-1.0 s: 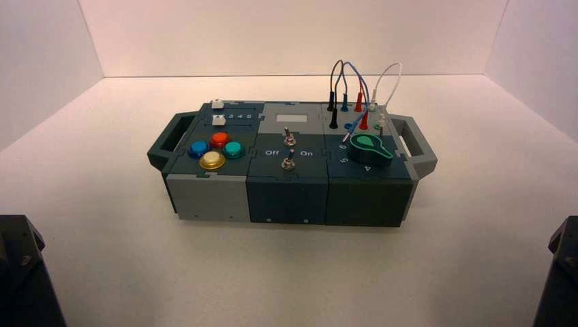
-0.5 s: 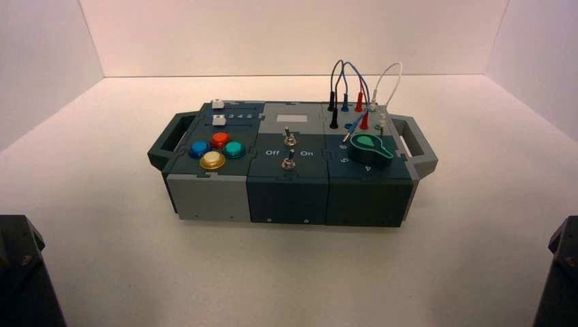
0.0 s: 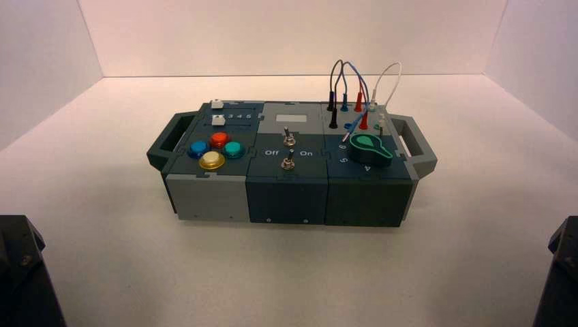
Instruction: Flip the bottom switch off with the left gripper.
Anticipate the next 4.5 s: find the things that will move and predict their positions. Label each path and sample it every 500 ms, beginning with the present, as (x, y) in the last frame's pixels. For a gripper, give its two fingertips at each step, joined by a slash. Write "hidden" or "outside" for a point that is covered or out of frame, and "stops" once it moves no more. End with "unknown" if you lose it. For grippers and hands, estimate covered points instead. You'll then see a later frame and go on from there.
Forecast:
left gripper: outside (128, 48)/(133, 46) (159, 56)/(164, 54) (191, 65)/(196, 62) (225, 82)/(230, 80) (259, 100)/(264, 98) (284, 130)/(289, 128) (298, 136)/(303, 134) (302, 160)/(306, 158) (299, 163)/(303, 161)
right gripper: outside outside outside (416, 73)/(421, 75) (413, 106)/(417, 108) (409, 139)/(413, 140) (405, 150)/(409, 152) stops

